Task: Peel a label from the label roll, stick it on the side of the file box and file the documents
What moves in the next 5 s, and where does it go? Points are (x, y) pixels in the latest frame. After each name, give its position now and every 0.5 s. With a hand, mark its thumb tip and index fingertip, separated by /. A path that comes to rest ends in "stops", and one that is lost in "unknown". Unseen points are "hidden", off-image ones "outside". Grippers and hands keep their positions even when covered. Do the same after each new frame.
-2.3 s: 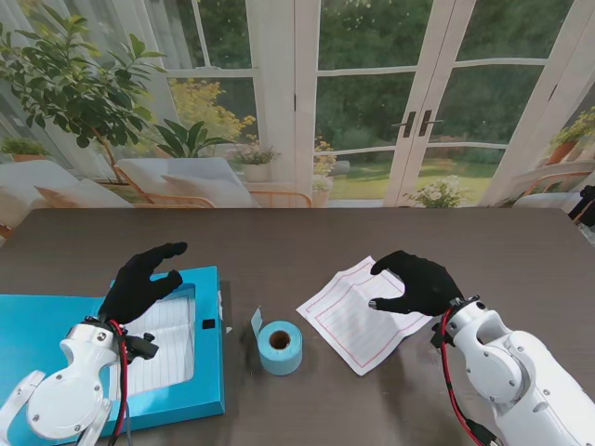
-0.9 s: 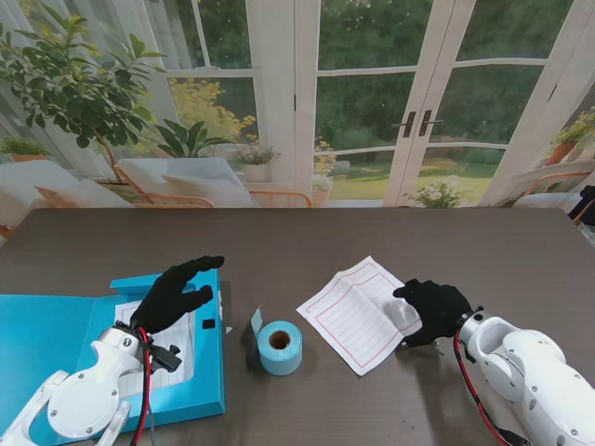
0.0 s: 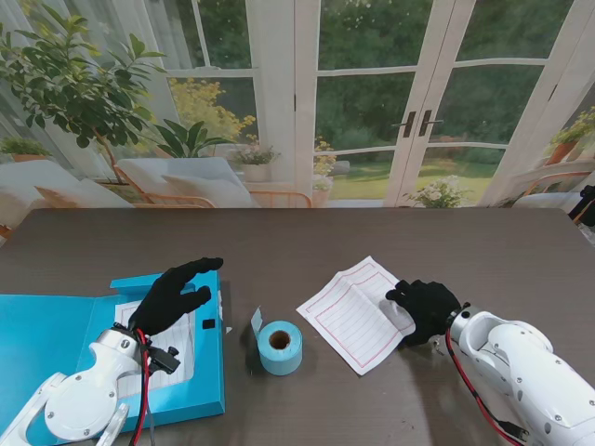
white red-lined paper sheet: (363, 313) (363, 312) (360, 309) (355, 306) (349, 302) (346, 299) (350, 297) (352, 296) (353, 295) (349, 295) (344, 295)
left black-gloved robot hand: (208, 290)/(221, 261) (208, 290)/(222, 263) (210, 291)/(223, 265) (211, 290)/(225, 266) (212, 289)/(226, 266) (214, 288)/(228, 268) (215, 288)/(229, 269) (218, 289)/(232, 270) (220, 290)/(235, 271) stops
right black-gloved robot hand: (400, 342)/(387, 295) (398, 337)/(386, 299) (394, 329)/(383, 304) (390, 319)/(382, 303) (387, 313)/(383, 297) (384, 308)/(381, 293) (383, 310)/(382, 291) (381, 310)/(381, 289) (378, 308)/(379, 286) (373, 309)/(375, 288) (367, 310)/(370, 290)

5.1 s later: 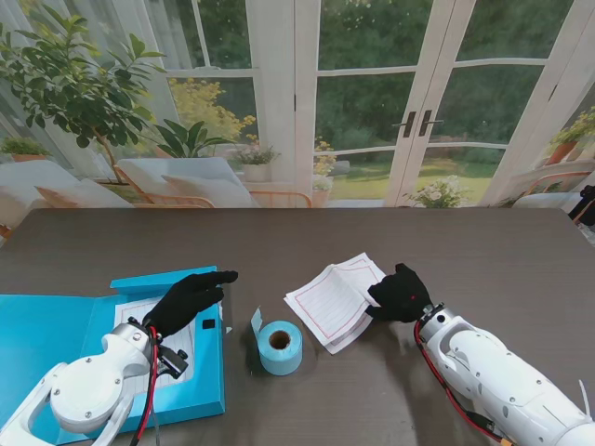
white red-lined paper sheet: (343, 295) (342, 295) (338, 294) (341, 296) (342, 296) (342, 296) (343, 296) (347, 295) (351, 293) (351, 290) (350, 284)
left black-gloved robot hand: (222, 292)/(236, 275) (222, 292)/(236, 276) (222, 294)/(236, 277) (223, 294)/(237, 278) (224, 294)/(238, 279) (225, 294)/(239, 279) (225, 293)/(239, 279) (227, 292)/(241, 278) (230, 291)/(244, 277) (239, 285)/(254, 272) (248, 273)/(264, 264)
right black-gloved robot hand: (366, 310)/(369, 291) (365, 309)/(367, 288) (361, 307)/(363, 285) (365, 307)/(360, 285) (367, 303)/(359, 280) (367, 296)/(359, 273) (366, 289)/(360, 267) (364, 281)/(360, 261) (363, 274)/(361, 256) (360, 266)/(359, 250) (356, 256)/(357, 241)

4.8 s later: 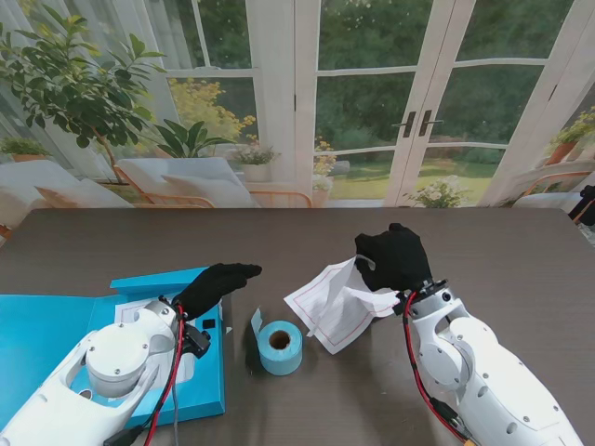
white red-lined paper sheet: (351, 288) (348, 279) (338, 267) (329, 269) (325, 271) (320, 278) (318, 284) (315, 290) (307, 297) (302, 299) (293, 298)
left black-gloved robot hand: (245, 281)/(260, 269) (253, 261)/(270, 258) (255, 261)/(284, 275) (266, 259)/(295, 277) (277, 264)/(302, 287) (283, 261)/(314, 289) (283, 264)/(314, 288) (280, 264)/(309, 284) (278, 270)/(297, 269) (277, 273)/(287, 258) (266, 271)/(273, 253)
right black-gloved robot hand: (358, 261)/(358, 246) (354, 247)/(355, 233) (346, 237)/(346, 223) (334, 240)/(337, 227) (330, 242)/(332, 229) (327, 248)/(328, 235) (330, 256)/(329, 243) (339, 265)/(331, 251) (346, 282)/(332, 261) (351, 295)/(331, 267) (348, 295)/(324, 253)

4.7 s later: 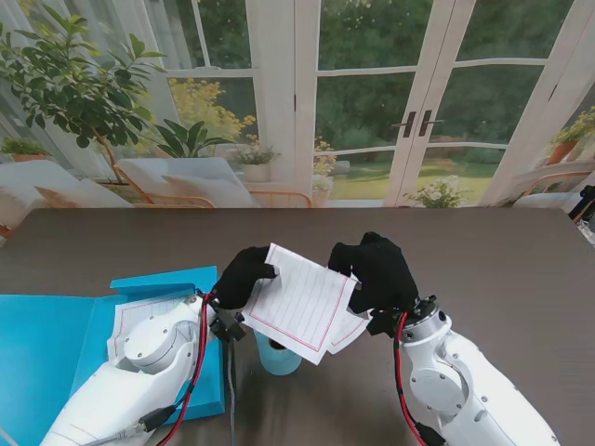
white red-lined paper sheet: (301, 299) (287, 297) (258, 293) (215, 298) (168, 328) (143, 351) (139, 358) (139, 352) (139, 351) (142, 349) (146, 347)
left black-gloved robot hand: (276, 272)/(284, 255) (259, 270)/(266, 252) (229, 267)/(233, 247) (187, 272)/(185, 251) (140, 308)/(135, 287) (117, 335)/(106, 319) (113, 343)/(99, 329) (115, 338)/(97, 327) (111, 342)/(93, 331) (116, 336)/(96, 329) (114, 331)/(89, 321)
right black-gloved robot hand: (353, 297)/(331, 268) (345, 294)/(319, 242) (333, 283)/(320, 233) (332, 287)/(322, 232) (332, 288)/(323, 235) (331, 290)/(323, 239) (332, 291)/(324, 242) (333, 292)/(324, 243) stops

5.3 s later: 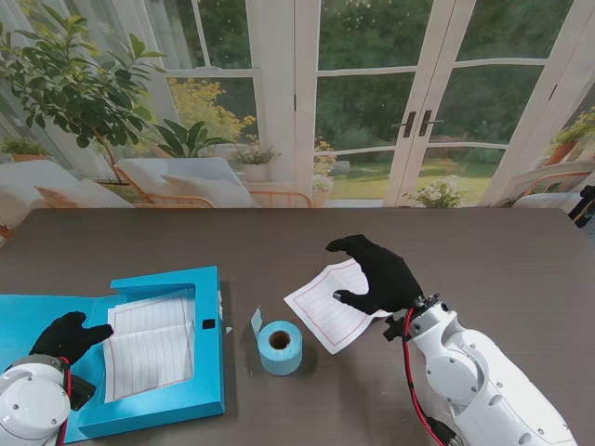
white red-lined paper sheet: (345, 301) (345, 301) (345, 301) (344, 301) (343, 301) (342, 300) (340, 297) (339, 294) (335, 291) (332, 287) (328, 284)
left black-gloved robot hand: (112, 329)/(84, 315) (150, 300)/(146, 270) (205, 280)/(217, 244) (216, 283)/(230, 248) (221, 286)/(236, 251) (223, 288)/(238, 254) (222, 289)/(238, 257) (221, 290)/(238, 259) (221, 288)/(237, 260) (221, 285)/(236, 259) (220, 283)/(235, 259)
right black-gloved robot hand: (335, 295)/(327, 248) (341, 296)/(336, 252) (355, 298)/(352, 258) (364, 312)/(359, 270) (372, 321)/(363, 278) (373, 321)/(363, 283) (369, 316)/(360, 285) (365, 308)/(357, 284) (362, 297)/(355, 276) (360, 286)/(354, 268) (358, 273)/(353, 254)

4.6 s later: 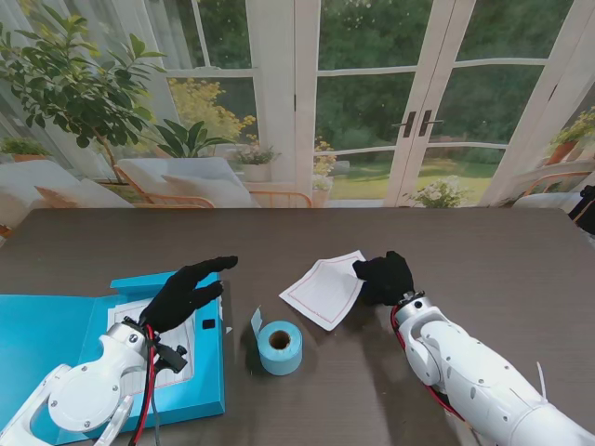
white red-lined paper sheet: (332, 286) (327, 283) (331, 266) (327, 255) (309, 261) (296, 273) (294, 274) (295, 272) (292, 273) (280, 270) (249, 269)
left black-gloved robot hand: (220, 284)/(236, 259) (219, 282)/(234, 259) (229, 280)/(242, 262) (237, 270)/(251, 262) (243, 253)/(262, 255) (254, 254)/(269, 255) (259, 268)/(263, 252) (259, 265)/(260, 247) (256, 264)/(256, 245) (243, 263)/(241, 245) (211, 265)/(206, 245)
right black-gloved robot hand: (360, 284)/(354, 267) (358, 270)/(353, 251) (364, 248)/(359, 229) (366, 237)/(360, 219) (357, 241)/(350, 226) (347, 251)/(337, 236) (343, 254)/(334, 238) (345, 260)/(333, 238) (347, 269)/(329, 229) (346, 261)/(335, 214) (351, 251)/(351, 209)

